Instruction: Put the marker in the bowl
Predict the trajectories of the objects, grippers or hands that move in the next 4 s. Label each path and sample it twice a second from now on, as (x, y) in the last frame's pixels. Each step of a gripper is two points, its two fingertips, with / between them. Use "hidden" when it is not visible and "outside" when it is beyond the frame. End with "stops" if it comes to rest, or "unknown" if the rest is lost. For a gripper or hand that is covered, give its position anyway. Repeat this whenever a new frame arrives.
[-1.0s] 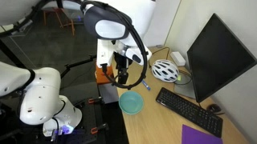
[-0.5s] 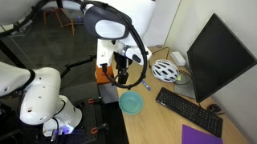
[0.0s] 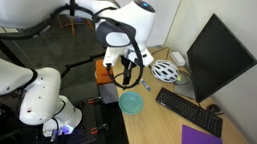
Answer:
blue and white marker: (145, 84) (145, 84) (145, 84) (145, 84) (146, 84) (147, 84) (145, 87) (133, 97) (124, 104)
gripper: (125, 84)/(126, 71) (136, 85)/(141, 76) (142, 86)/(148, 80) (142, 84)/(149, 79) (142, 86)/(147, 83) (145, 84)/(146, 83) (143, 87)/(145, 86) (130, 95)/(132, 94) (123, 98)/(130, 94)

